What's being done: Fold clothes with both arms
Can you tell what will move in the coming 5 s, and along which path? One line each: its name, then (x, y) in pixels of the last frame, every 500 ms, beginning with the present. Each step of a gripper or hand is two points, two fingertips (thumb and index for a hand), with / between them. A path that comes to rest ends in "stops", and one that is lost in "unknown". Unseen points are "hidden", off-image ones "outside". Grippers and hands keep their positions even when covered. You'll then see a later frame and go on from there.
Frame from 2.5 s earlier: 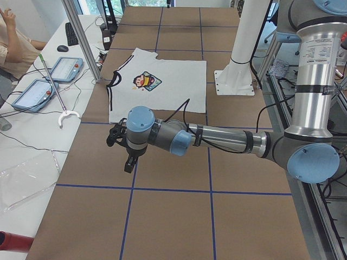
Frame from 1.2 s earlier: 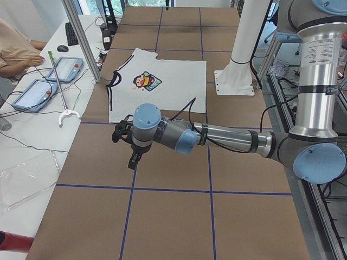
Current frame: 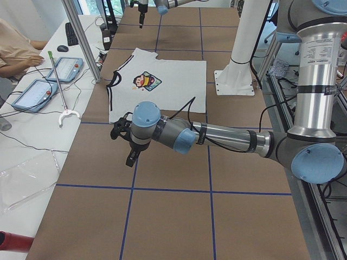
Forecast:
robot's right gripper: (141, 29)/(143, 25) (135, 41)/(138, 38) (131, 47)/(135, 43) (132, 49)/(136, 45) (135, 49)/(138, 46) (136, 49)/(139, 47) (138, 49)/(138, 49) (136, 51)/(136, 51) (133, 58)/(133, 58) (130, 59)/(130, 59) (128, 59)/(129, 57)

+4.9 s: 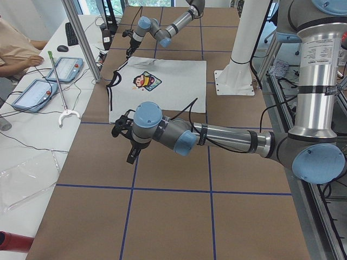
robot's left gripper: (132, 159)/(141, 142) (129, 149)/(136, 132) (117, 127)/(124, 111) (125, 121)/(131, 107) (125, 123)/(130, 109) (117, 125)/(121, 112) (115, 124)/(119, 112) (112, 122)/(115, 113) (111, 123)/(113, 116) (111, 122)/(112, 119) (110, 115)/(110, 115)
robot's right gripper: (128, 59)/(129, 58) (128, 58)/(132, 54) (135, 53)/(138, 50) (139, 47)/(142, 45) (142, 43)/(144, 42) (144, 40)/(147, 38) (146, 38)/(148, 37) stops

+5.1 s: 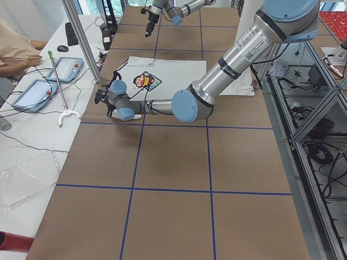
person's hand: (38, 55)/(43, 59) outside outside outside outside outside outside (0, 12)/(2, 8) (0, 13)/(1, 9) (0, 15)/(1, 11) (0, 16)/(1, 12)
robot's left gripper: (110, 112)/(110, 112) (115, 97)/(115, 97) (117, 94)/(117, 94) (117, 95)/(117, 95) (120, 91)/(121, 85) (134, 87)/(135, 78) (149, 87)/(149, 78) (152, 91)/(153, 81) stops
robot's right gripper: (147, 38)/(149, 36) (147, 37)/(150, 36) (147, 37)/(150, 36) (147, 38)/(149, 37) (144, 38)/(147, 37) (158, 45)/(162, 42) (177, 54)/(182, 49) (191, 58)/(197, 53) (197, 62)/(203, 58) (199, 63)/(204, 60) (200, 64)/(205, 61)

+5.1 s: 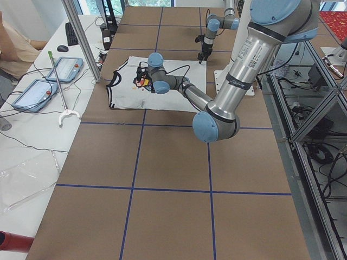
person's hand: (0, 16)/(1, 12) (0, 18)/(1, 14) (4, 21)/(7, 18) (20, 28)/(24, 27) (35, 35)/(41, 36) (45, 40)/(52, 42) stops
robot's left gripper: (153, 92)/(153, 82) (153, 92)/(153, 82) (153, 91)/(153, 82) (155, 94)/(156, 84) (170, 104)/(169, 91) (190, 108)/(187, 96) (200, 110)/(195, 99) (204, 115)/(198, 104) (206, 115)/(201, 106) (207, 114)/(204, 109) (205, 110)/(205, 110)

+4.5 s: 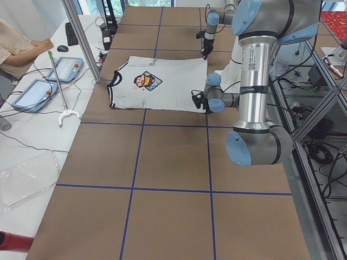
white printed T-shirt: (159, 84) (161, 84) (162, 83) (163, 82) (161, 83) (155, 84) (150, 84) (145, 84) stops
robot's left gripper: (207, 114)/(204, 109) (205, 110)/(205, 110) (209, 100)/(209, 100) (217, 93)/(217, 93) (209, 90)/(209, 90) (186, 90)/(186, 89) (158, 96)/(158, 95) (139, 104)/(139, 103) (131, 101)/(131, 101) (127, 103)/(127, 103) (126, 104)/(126, 104)
robot's right gripper: (205, 60)/(206, 60) (205, 60)/(206, 60) (205, 58)/(205, 58) (207, 54)/(207, 54) (198, 54)/(199, 54) (174, 54)/(175, 54) (154, 50)/(154, 50) (141, 50)/(141, 50) (136, 53)/(136, 53) stops

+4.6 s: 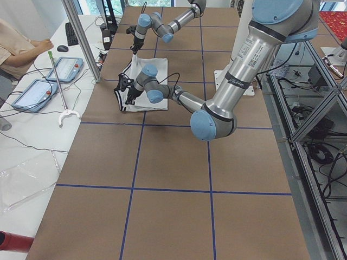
white printed T-shirt: (144, 84) (144, 84) (144, 84) (144, 84) (144, 84) (144, 84) (144, 84) (144, 84) (155, 80) (166, 75) (174, 74)
person's hand: (45, 40)/(52, 42) (45, 40)/(52, 42) (45, 40)/(52, 42) (45, 40)/(52, 42) (45, 40)/(52, 42) (45, 40)/(52, 42) (45, 40)/(52, 42) (44, 40)/(51, 42) (22, 29)/(27, 28) (0, 19)/(2, 14) (0, 19)/(3, 15)
robot's left gripper: (126, 104)/(126, 104) (126, 104)/(126, 103) (123, 104)/(123, 100) (121, 103)/(121, 99) (121, 103)/(121, 99) (121, 102)/(121, 99) (121, 102)/(122, 98) (121, 103)/(121, 99) (123, 101)/(123, 97) (135, 97)/(135, 92) (153, 88)/(152, 82)
robot's right gripper: (135, 54)/(136, 54) (136, 55)/(136, 55) (136, 53)/(138, 52) (148, 52)/(153, 51) (156, 56)/(164, 54) (160, 59)/(167, 57) (162, 61)/(168, 59) (166, 60)/(166, 60) (170, 55)/(171, 55) (193, 50)/(193, 50) (214, 51)/(214, 51)

